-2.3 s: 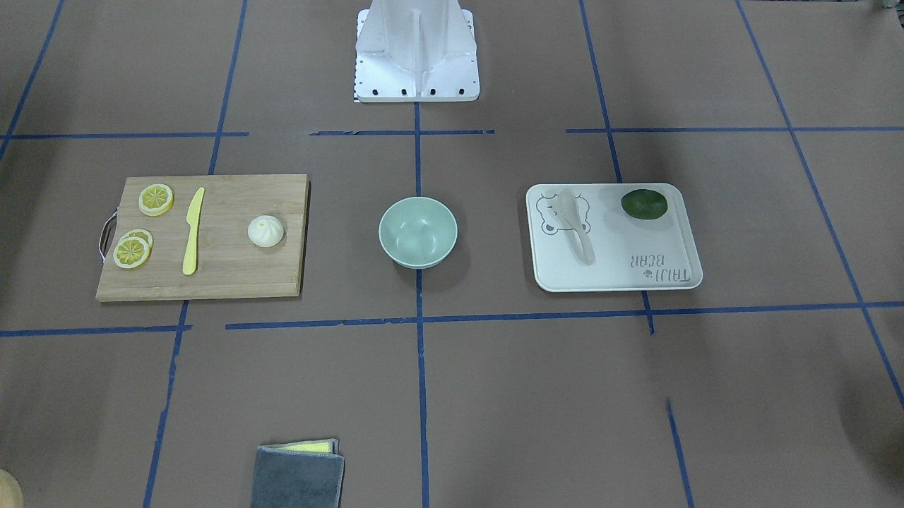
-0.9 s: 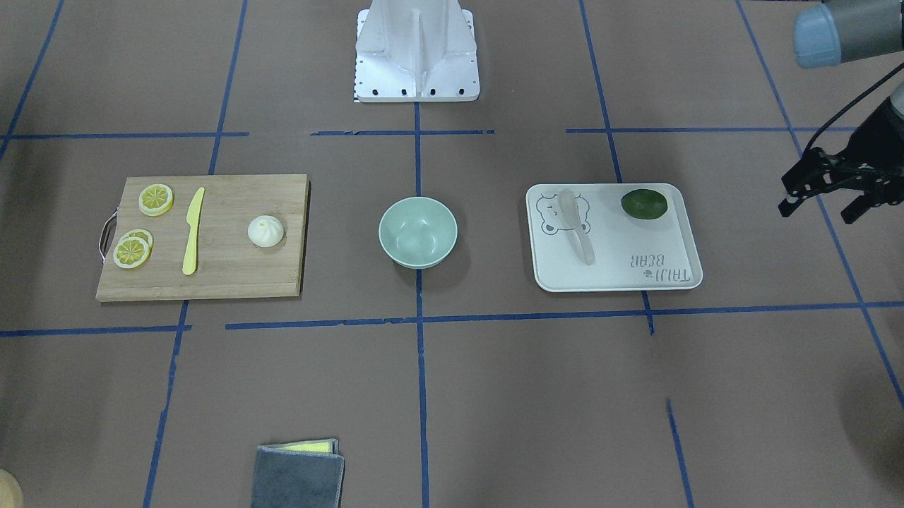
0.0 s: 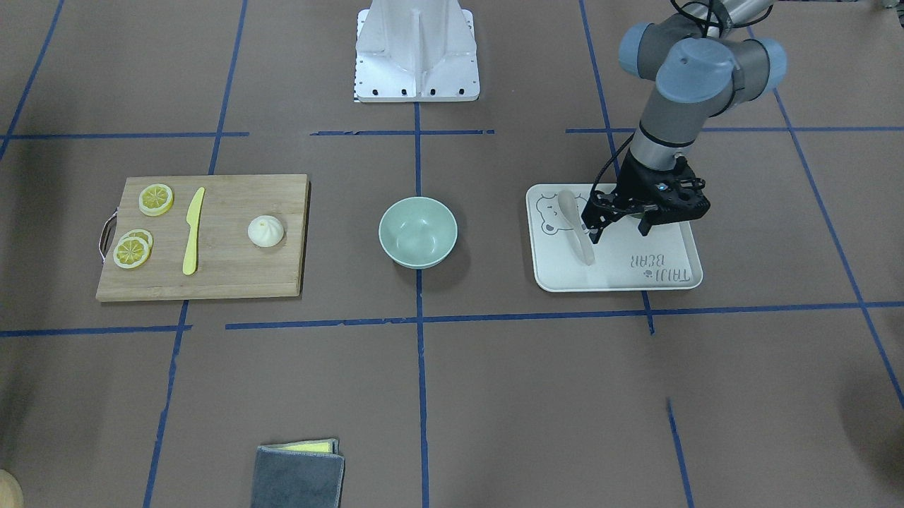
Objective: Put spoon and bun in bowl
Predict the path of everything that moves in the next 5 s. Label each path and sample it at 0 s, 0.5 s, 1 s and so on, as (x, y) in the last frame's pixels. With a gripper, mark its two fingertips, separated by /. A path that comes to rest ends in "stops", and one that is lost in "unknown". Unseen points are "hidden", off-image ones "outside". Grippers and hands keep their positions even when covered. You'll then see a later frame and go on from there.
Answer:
white spoon: (576, 226) (576, 226) (576, 226) (576, 226) (578, 220) (563, 215) (515, 222) (468, 229) (438, 236) (433, 242) (428, 248)
robot's left gripper: (640, 235)/(594, 242) (604, 234)/(561, 241) (602, 239)/(564, 246) (595, 242)/(568, 247) (584, 242)/(575, 243) (587, 232)/(579, 234) (545, 239)/(536, 241) (478, 247)/(469, 249) (441, 246)/(432, 248) (440, 243)/(417, 247) (457, 237)/(409, 246)
robot's right gripper: outside outside outside outside outside (70, 231)/(14, 233) (189, 239)/(134, 238) (239, 235)/(185, 236) (258, 232)/(205, 233) (273, 229)/(221, 231) (284, 236)/(233, 237)

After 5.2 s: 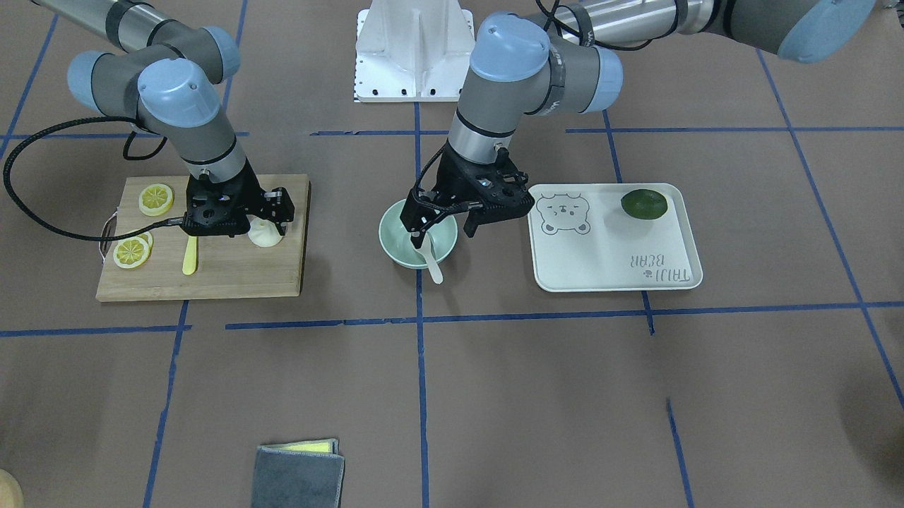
white round bun: (266, 231) (266, 227) (267, 223) (308, 216) (355, 215) (404, 216) (416, 221) (412, 229) (408, 238) stops
robot's left gripper: (464, 237)/(415, 246) (487, 242)/(438, 252) (583, 246)/(529, 256) (729, 264)/(667, 268) (866, 270)/(791, 266) outside/(881, 261) outside outside outside outside outside
robot's right gripper: (284, 237)/(236, 238) (271, 239)/(259, 239) (270, 229)/(263, 229) (304, 221)/(299, 221) (369, 225)/(364, 225) (416, 225)/(411, 225) (441, 220)/(410, 224) (453, 215)/(399, 221) (443, 216)/(386, 223) (303, 223)/(239, 231) (85, 244)/(13, 256)

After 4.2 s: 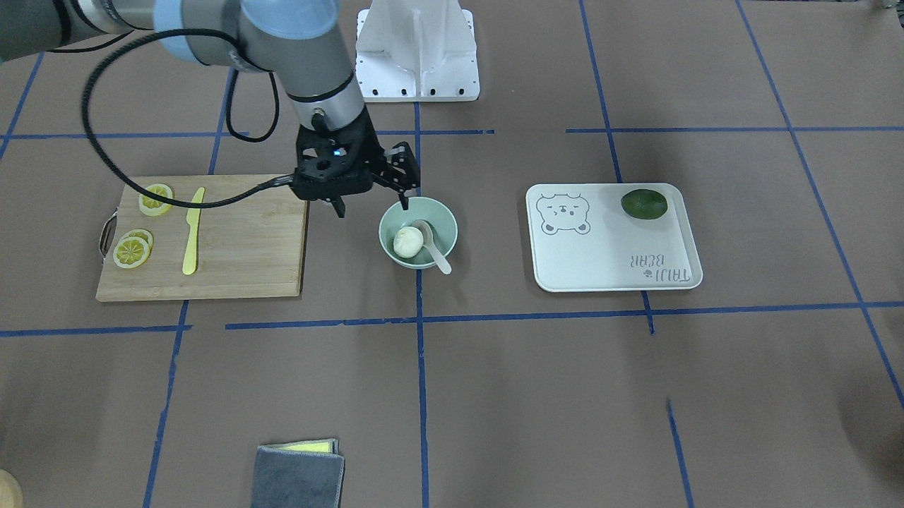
robot's right gripper: (403, 215)/(344, 221) (213, 236)/(146, 246) outside outside outside outside outside stops

